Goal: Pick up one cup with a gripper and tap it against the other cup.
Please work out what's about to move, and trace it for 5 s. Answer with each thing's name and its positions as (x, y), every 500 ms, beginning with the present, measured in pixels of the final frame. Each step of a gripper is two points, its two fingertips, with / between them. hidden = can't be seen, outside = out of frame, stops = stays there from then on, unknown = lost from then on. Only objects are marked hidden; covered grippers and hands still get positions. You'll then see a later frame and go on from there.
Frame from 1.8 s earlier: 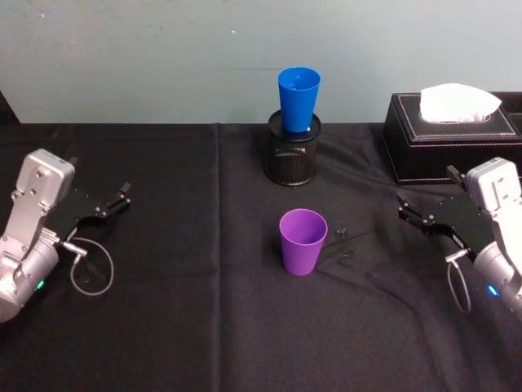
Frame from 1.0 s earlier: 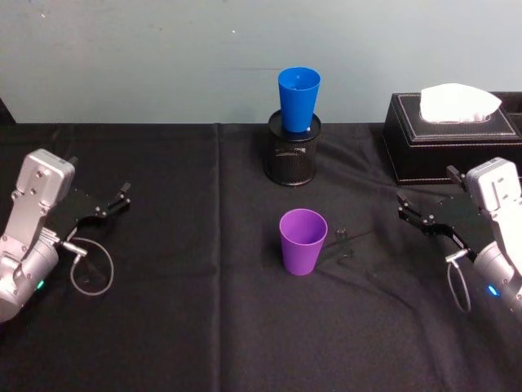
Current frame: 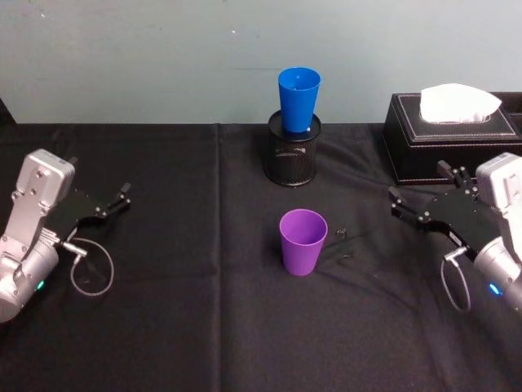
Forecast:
purple cup: (303, 240) (303, 240) (305, 240) (306, 240) (306, 240) (306, 240) (306, 240) (306, 239) (310, 219) (309, 193) (311, 175)
robot's right gripper: (389, 205)/(434, 179) (340, 273)/(374, 237) (303, 284)/(334, 244) (288, 269)/(319, 234) (282, 262)/(314, 229) (280, 262)/(312, 229) (283, 258)/(308, 231) (284, 256)/(308, 231) (288, 234)/(311, 209) (287, 208)/(310, 181) (291, 187)/(315, 161)

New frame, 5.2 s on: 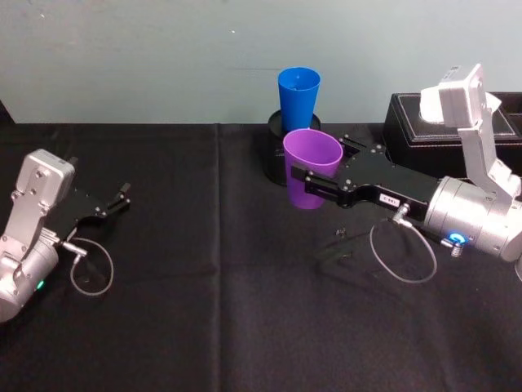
purple cup: (312, 167) (312, 167) (312, 167) (312, 167) (312, 167) (312, 167) (315, 167) (314, 167) (312, 162) (312, 140) (311, 121)
robot's right gripper: (291, 181)/(315, 155) (291, 181)/(315, 155) (291, 181)/(315, 155) (291, 182)/(315, 155) (291, 182)/(315, 155) (291, 182)/(315, 155) (291, 182)/(315, 155) (291, 182)/(315, 155) (287, 174)/(314, 150) (291, 140)/(323, 122) (284, 130)/(316, 116)

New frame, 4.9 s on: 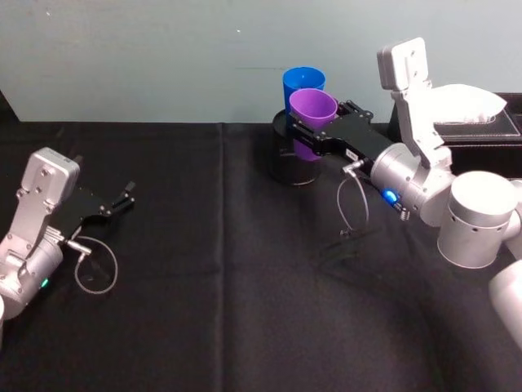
purple cup: (312, 123) (307, 113) (303, 103) stops
robot's right gripper: (285, 131)/(317, 116) (280, 121)/(312, 107) (278, 110)/(310, 96) stops

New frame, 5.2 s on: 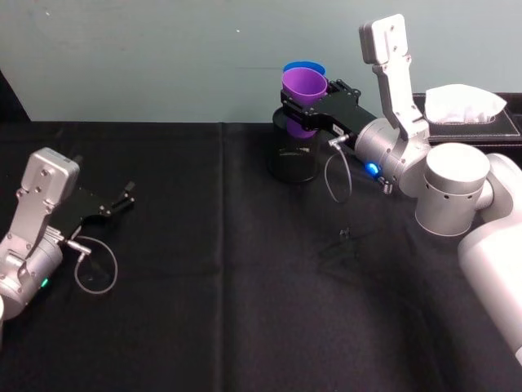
purple cup: (303, 101) (303, 101) (303, 101) (303, 104) (306, 122) (321, 173) (323, 217) (320, 229) (314, 227) (309, 226) (309, 226)
robot's right gripper: (276, 109)/(308, 95) (276, 109)/(308, 95) (276, 109)/(308, 96) (276, 109)/(308, 95) (279, 128)/(311, 113) (295, 188)/(328, 167) (301, 236)/(333, 215) (295, 244)/(327, 223) (289, 237)/(320, 219) stops

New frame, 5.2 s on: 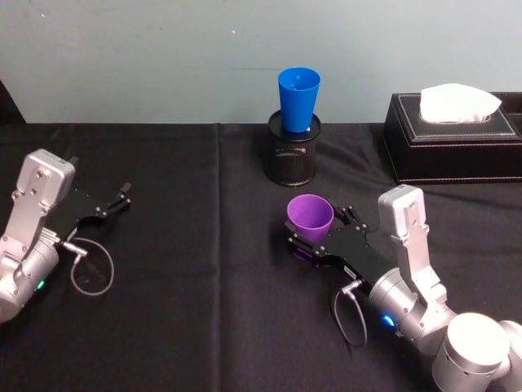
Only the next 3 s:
robot's right gripper: (284, 240)/(325, 217) (280, 226)/(324, 202) (329, 171)/(382, 158) (365, 189)/(417, 183) stops

